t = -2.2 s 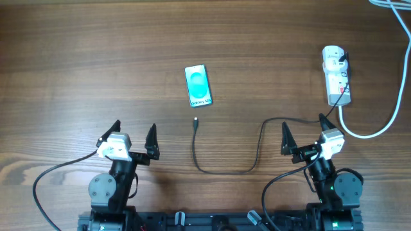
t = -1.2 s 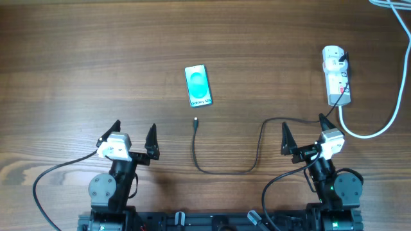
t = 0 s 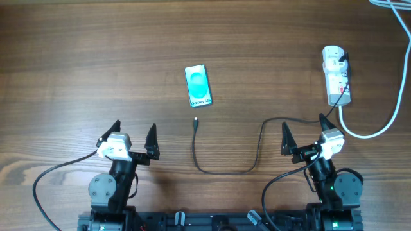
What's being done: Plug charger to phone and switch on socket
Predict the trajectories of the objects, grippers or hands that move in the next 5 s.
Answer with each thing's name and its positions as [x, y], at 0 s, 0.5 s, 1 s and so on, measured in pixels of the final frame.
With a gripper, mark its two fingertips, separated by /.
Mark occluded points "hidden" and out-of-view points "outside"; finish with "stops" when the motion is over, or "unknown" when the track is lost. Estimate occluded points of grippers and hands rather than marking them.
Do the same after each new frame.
robot's left gripper: [120, 121]/[153, 125] [120, 121]/[153, 125] [120, 121]/[153, 124] [131, 80]/[163, 87] [181, 46]/[210, 48] [183, 64]/[212, 57] [186, 90]/[213, 84] [187, 89]/[214, 82] [190, 88]/[210, 83] [184, 96]/[202, 87] [193, 84]/[216, 78]

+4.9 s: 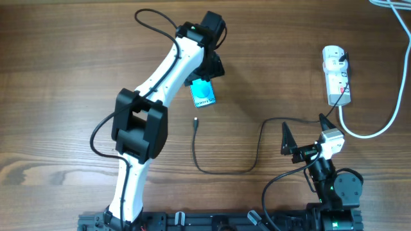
blue-screen Galaxy phone: [200, 86] [200, 86] [202, 86] [203, 85] [201, 80] [198, 73] [187, 62] [198, 60] [204, 65] [195, 74] [191, 78]
robot's left gripper: [193, 82]/[215, 75] [189, 86]/[216, 79] [192, 88]/[215, 82] [196, 88]/[213, 83] [193, 87]/[211, 82] [189, 75]/[208, 69] [185, 67]/[197, 56] [199, 67]/[208, 52] [203, 75]/[210, 56] [191, 83]/[200, 66] [188, 85]/[198, 69]

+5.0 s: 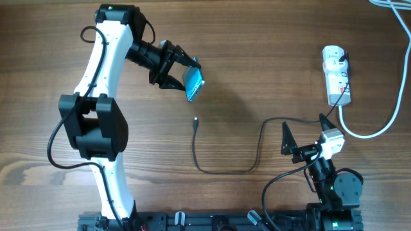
blue-screen Galaxy phone: [191, 78] [191, 78] [191, 78] [192, 74] [202, 77] [221, 87] [228, 94] [240, 85] [261, 64] [265, 51] [262, 48]
robot's left gripper: [188, 85]/[198, 69] [188, 85]/[198, 69] [188, 85]/[198, 69] [189, 82]/[198, 66] [197, 84]/[207, 68] [219, 96]/[230, 82] [224, 98]/[235, 83] [231, 89]/[231, 89] [246, 57]/[251, 52] [250, 52]/[255, 43] [256, 46]/[259, 41]
robot's right gripper: [285, 122]/[319, 114] [285, 122]/[319, 115] [281, 124]/[313, 116] [271, 113]/[297, 106] [256, 90]/[268, 95] [232, 96]/[241, 102] [227, 90]/[231, 92] [234, 89]/[234, 90] [261, 60]/[261, 60] [276, 43]/[276, 44] [264, 47]/[263, 48]

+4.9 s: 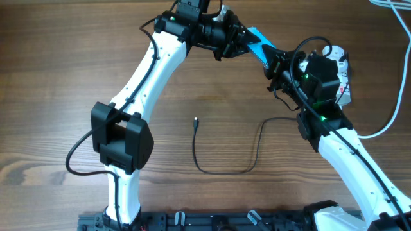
blue-screen Galaxy phone: [262, 48] [261, 47] [256, 44] [192, 41] [128, 38] [103, 38] [104, 38] [104, 39] [105, 40] [126, 39] [166, 35]
black charger cable: [260, 136] [260, 136] [260, 136] [260, 136] [260, 136] [260, 136] [261, 138] [264, 138] [267, 135] [264, 130] [255, 122]
robot's left gripper: [256, 47]/[260, 41] [258, 45]/[260, 43] [257, 45]/[258, 44] [208, 48]/[208, 48] [98, 30]/[99, 29] [99, 32]/[100, 31] [100, 33]/[100, 32] [100, 33]/[100, 32] [100, 33]/[100, 33] [134, 32]/[134, 31] [167, 26]/[167, 26]
robot's right gripper: [264, 47]/[263, 48] [262, 47]/[261, 48] [255, 47]/[253, 55] [251, 57]/[257, 71] [207, 89]/[218, 90] [192, 125]/[199, 125] [195, 125]/[196, 125] [217, 112]/[218, 112] [207, 113]/[209, 113] [194, 96]/[194, 96] [184, 98]/[184, 97]

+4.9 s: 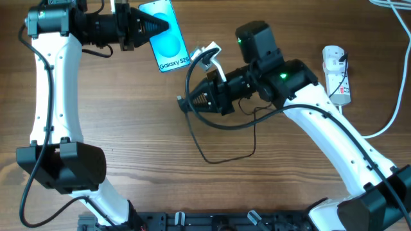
blue-screen Galaxy phone: [165, 35] [170, 39] [166, 37] [170, 37] [171, 37] [172, 38] [174, 38] [176, 43] [187, 62] [187, 73] [200, 87]
black charger cable: [255, 124] [253, 114] [254, 112] [254, 113] [255, 113] [256, 114] [257, 114] [257, 115] [256, 122] [254, 122] [254, 125]
robot's left gripper: [167, 26]/[167, 26] [174, 30]/[174, 29] [169, 27]/[169, 26] [171, 27]/[171, 27] [174, 28]/[174, 28] [175, 29]/[175, 28] [179, 34]/[179, 34] [181, 38]/[181, 38] [188, 59]/[189, 58] [188, 71]/[189, 71] [196, 88]/[196, 88]
robot's right gripper: [182, 106]/[182, 106] [179, 88]/[179, 88] [185, 84]/[185, 83] [183, 85]/[183, 85] [183, 84]/[183, 84] [184, 82]/[184, 82] [188, 82]/[188, 82] [189, 80]/[189, 80] [195, 62]/[197, 60] [218, 72]/[230, 74] [229, 78]/[243, 80]

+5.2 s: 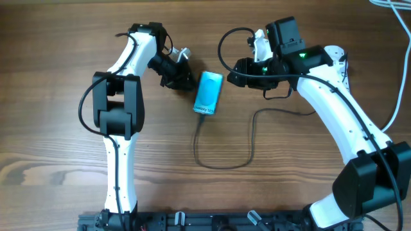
robot's left gripper: [195, 89]/[199, 87] [173, 66]/[178, 64] [151, 44]/[181, 39] stops
robot's right gripper: [229, 79]/[244, 80] [292, 58]/[292, 59] [384, 65]/[384, 66] [355, 73]/[355, 73] [348, 71]/[348, 72] [346, 71]/[346, 71] [343, 75]/[343, 75] [400, 50]/[401, 52] [315, 98]/[346, 102] [322, 89]/[360, 95] [288, 113]/[325, 104]

